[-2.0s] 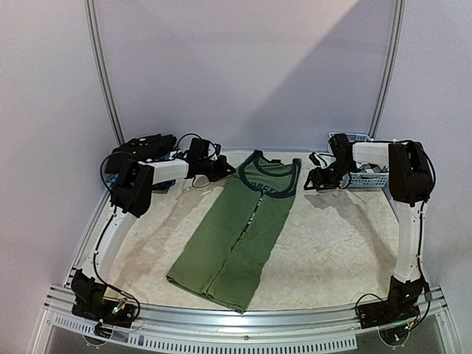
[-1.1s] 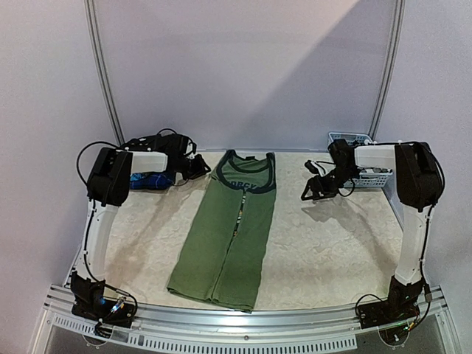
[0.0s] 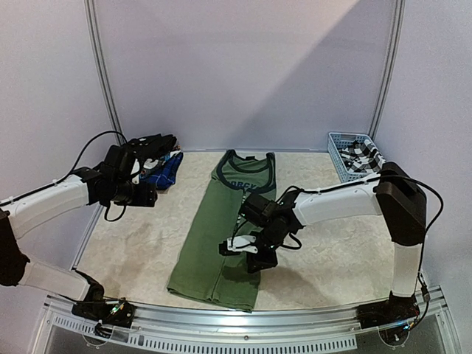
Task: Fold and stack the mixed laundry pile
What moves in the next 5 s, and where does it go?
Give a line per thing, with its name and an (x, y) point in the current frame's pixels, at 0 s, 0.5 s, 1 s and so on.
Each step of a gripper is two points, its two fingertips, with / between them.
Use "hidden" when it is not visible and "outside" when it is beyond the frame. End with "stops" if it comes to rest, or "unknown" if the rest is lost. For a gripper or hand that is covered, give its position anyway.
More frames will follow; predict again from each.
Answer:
green tank top: (227, 235) (242, 238) (255, 243) (255, 243) (255, 243) (255, 240) (255, 233) (255, 227) (255, 217) (256, 212) (255, 208)
robot's left gripper: (136, 196)/(157, 197) (142, 191)/(161, 194) (196, 232)/(200, 256) (209, 292)/(197, 310) (213, 299)/(201, 312) (218, 307)/(208, 316) (214, 311)/(213, 312) (219, 285)/(219, 285) (220, 238)/(220, 238) (219, 216)/(219, 216) (227, 206)/(227, 206)
robot's right gripper: (250, 272)/(250, 263) (280, 282)/(277, 273) (298, 278)/(290, 254) (318, 320)/(303, 303) (307, 322)/(292, 308) (306, 319)/(294, 307) (299, 313)/(298, 313) (301, 284)/(301, 283) (299, 233)/(299, 232) (292, 204)/(292, 204) (292, 199)/(292, 198)

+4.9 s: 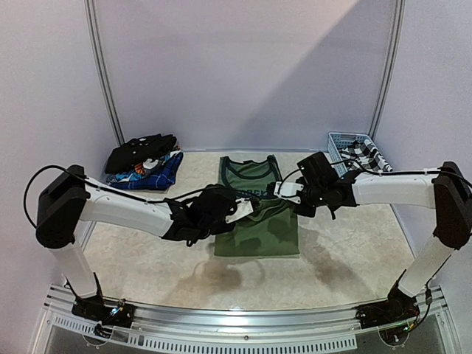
robot's left gripper: (227, 206)/(227, 206) (225, 199)/(225, 199) (224, 197)/(224, 197) (221, 186)/(225, 194) (221, 200)/(224, 210) (227, 239)/(228, 250) (227, 243)/(227, 254) (227, 246)/(227, 247) (230, 229)/(230, 230) (227, 215)/(227, 215) (226, 186)/(227, 187)
robot's right gripper: (292, 200)/(292, 199) (288, 197)/(289, 197) (285, 197)/(285, 197) (286, 199)/(290, 189) (301, 214)/(302, 200) (292, 246)/(290, 235) (292, 250)/(290, 239) (291, 245)/(291, 243) (309, 233)/(309, 232) (311, 216)/(311, 215) (296, 181)/(296, 180)

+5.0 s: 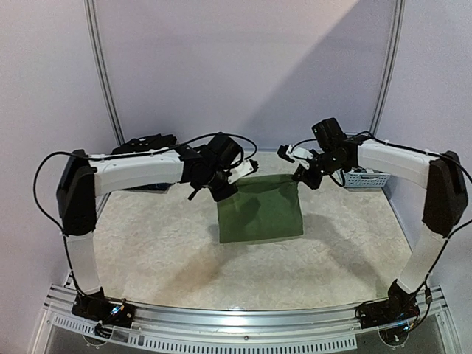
green tank top: (260, 209) (252, 199) (246, 194) (242, 196) (242, 196) (242, 196) (242, 196) (242, 196) (242, 196) (229, 191) (215, 186)
robot's left gripper: (227, 185)/(227, 185) (222, 176)/(223, 177) (219, 167)/(219, 168) (183, 171)/(195, 177) (190, 190)/(207, 185) (191, 199)/(206, 192) (199, 198)/(211, 190) (204, 201)/(215, 191) (211, 198)/(218, 191) (218, 194)/(219, 193) (204, 170)/(206, 170)
robot's right gripper: (295, 179)/(295, 178) (282, 175)/(282, 174) (278, 168)/(280, 165) (273, 172)/(281, 164) (272, 168)/(277, 163) (263, 190)/(267, 188) (264, 191)/(268, 190) (264, 191)/(267, 191) (264, 191)/(267, 191) (263, 192)/(267, 191) (289, 193)/(295, 192)

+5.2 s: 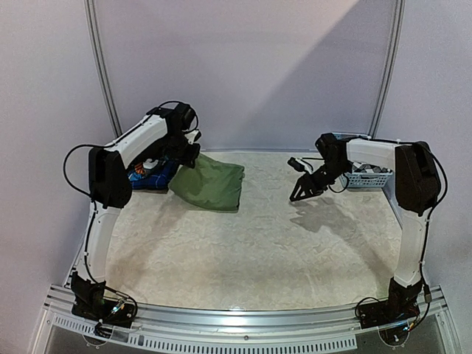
green tank top: (209, 184) (186, 170) (181, 150) (172, 136) (160, 132) (149, 134) (146, 140) (145, 144) (145, 145) hidden (145, 145)
robot's left gripper: (192, 166)/(193, 166) (174, 148)/(175, 149) (171, 128)/(172, 129) (165, 116)/(166, 117) (146, 109)/(147, 110) (127, 120)/(128, 121) (127, 131)/(128, 132) (119, 123)/(130, 129) (152, 83)/(173, 94) (166, 154)/(192, 165) (166, 162)/(192, 170)
robot's right gripper: (291, 199)/(297, 198) (291, 202)/(296, 201) (291, 206)/(296, 206) (291, 212)/(296, 211) (285, 217)/(290, 216) (281, 222)/(285, 222) (278, 223)/(282, 223) (278, 224)/(282, 223) (306, 178)/(315, 172) (360, 157)/(379, 157) (367, 152)/(387, 150)

